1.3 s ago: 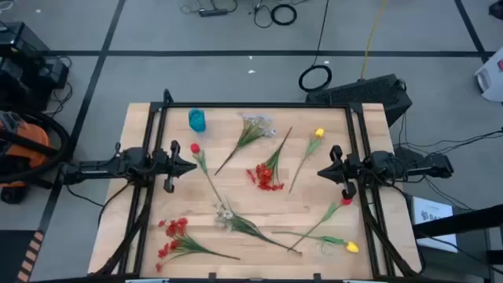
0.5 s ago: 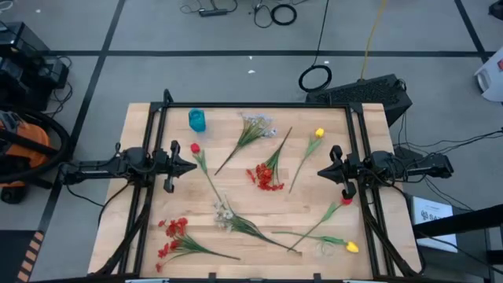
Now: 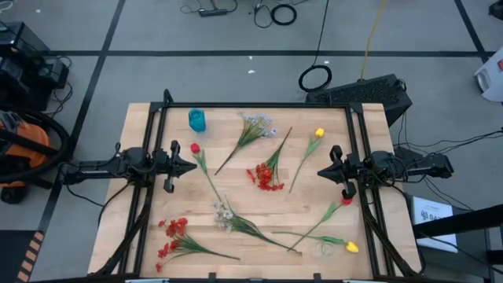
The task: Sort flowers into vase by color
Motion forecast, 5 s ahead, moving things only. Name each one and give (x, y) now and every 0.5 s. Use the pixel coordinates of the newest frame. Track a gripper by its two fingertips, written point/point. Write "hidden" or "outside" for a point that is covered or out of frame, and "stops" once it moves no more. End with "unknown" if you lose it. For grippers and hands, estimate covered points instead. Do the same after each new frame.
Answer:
robot's right gripper: (317, 173)/(317, 173) (317, 173)/(317, 173) (316, 166)/(316, 166) (307, 142)/(307, 142) (297, 128)/(297, 128) (310, 128)/(310, 128) (307, 143)/(311, 144) (305, 154)/(312, 156) (304, 153)/(311, 156) (305, 152)/(312, 155) (308, 147)/(314, 150)

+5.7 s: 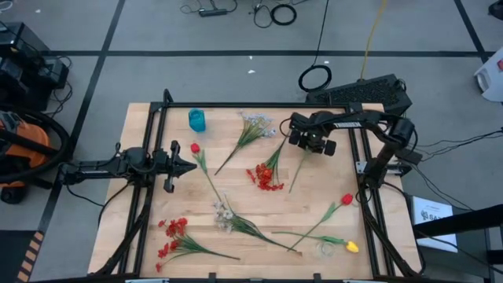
yellow tulip: (307, 154) (302, 153) (272, 102) (230, 87) (218, 89) (206, 90) (194, 92) (202, 105) stops
robot's right gripper: (306, 152)/(312, 154) (300, 151)/(301, 151) (268, 106)/(269, 106) (227, 87)/(227, 87) (200, 80)/(200, 80) (193, 81)/(193, 81) (193, 91)/(194, 90) (198, 101)/(201, 97) (212, 105)/(217, 98) (232, 112)/(237, 106) (257, 143)/(257, 142)

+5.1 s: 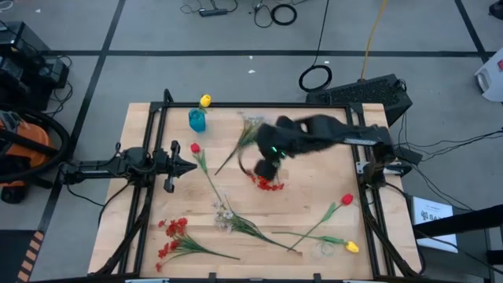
red tulip: (204, 168) (204, 168) (204, 168) (204, 168) (204, 168) (204, 168) (204, 168) (204, 168) (204, 168) (210, 163) (221, 153)
robot's left gripper: (197, 167)/(197, 168) (196, 167)/(196, 168) (198, 162)/(198, 163) (218, 160)/(218, 160) (220, 183)/(220, 183) (201, 182)/(201, 182) (197, 167)/(200, 166) (199, 166)/(204, 164) (201, 170)/(206, 169) (204, 170)/(205, 170) (218, 158)/(218, 158)
robot's right gripper: (261, 150)/(261, 150) (266, 184)/(266, 184) (279, 181)/(279, 181) (298, 171)/(298, 171) (306, 171)/(306, 171) (305, 172)/(305, 172) (305, 171)/(305, 171) (305, 167)/(305, 167) (304, 166)/(304, 166) (304, 166)/(304, 166) (311, 170)/(311, 170)

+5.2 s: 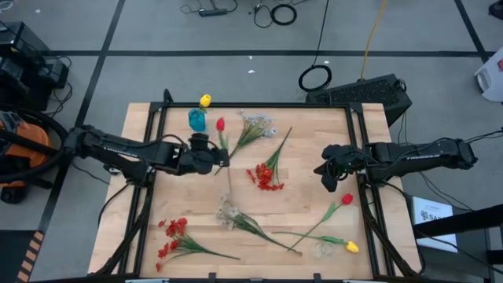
red tulip: (225, 149) (264, 147) (313, 183) (335, 215) (334, 223) (331, 223) (326, 233) stops
robot's left gripper: (227, 150)/(227, 150) (269, 150)/(269, 150) (315, 190)/(315, 190) (335, 219)/(335, 219) (334, 223)/(334, 223) (333, 219)/(332, 226) (327, 224)/(326, 233) (310, 214)/(309, 222) (283, 203)/(283, 211) (257, 189)/(259, 196) (230, 180)/(231, 186)
robot's right gripper: (314, 171)/(314, 171) (313, 171)/(313, 171) (313, 171)/(313, 171) (314, 172)/(314, 172) (315, 172)/(315, 172) (315, 172)/(315, 172) (315, 172)/(315, 172) (316, 172)/(316, 172) (313, 171)/(313, 171) (303, 169)/(303, 169) (280, 162)/(280, 162)

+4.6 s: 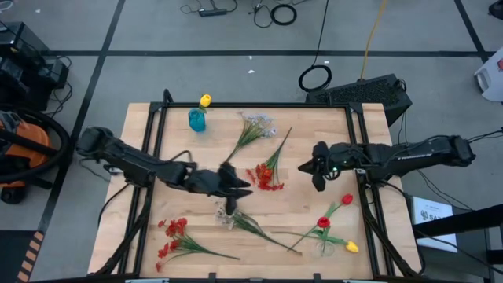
red flower bunch: (270, 168) (270, 168) (270, 168) (270, 168) (270, 168) (266, 159) (262, 150) (300, 121) (323, 147) (342, 177) (348, 212)
robot's left gripper: (250, 186)/(252, 192) (228, 179)/(229, 185) (227, 182)/(227, 188) (225, 178)/(227, 183) stops
robot's right gripper: (297, 168)/(297, 168) (278, 159)/(278, 159) (273, 147)/(273, 147) (279, 149)/(279, 148) (278, 156)/(275, 151) (280, 162)/(277, 158) (274, 155)/(274, 155) (302, 138)/(302, 138) (325, 161)/(325, 161) (340, 192)/(340, 192) (344, 224)/(344, 224)

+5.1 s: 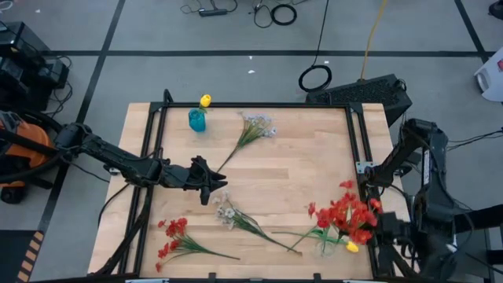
red flower bunch: (347, 219) (340, 231) (334, 231) (333, 236) (336, 243) (335, 244) (335, 243) (335, 241) stops
robot's left gripper: (227, 178)/(228, 183) (227, 178)/(228, 183) (227, 178)/(228, 183) (227, 178)/(228, 183) (227, 177)/(228, 183) (227, 177)/(228, 183) (227, 177)/(228, 183) (227, 177)/(228, 183) (242, 179)/(244, 185) (278, 195)/(279, 202) (294, 210)/(294, 218)
robot's right gripper: (341, 230)/(341, 230) (334, 240)/(334, 240) (331, 239)/(331, 239) (330, 242)/(331, 240) (333, 252)/(334, 243) (348, 248)/(349, 235) (358, 230)/(358, 226) (365, 217)/(365, 215) (350, 185)/(350, 185) (335, 180)/(335, 180) (325, 179)/(325, 179)

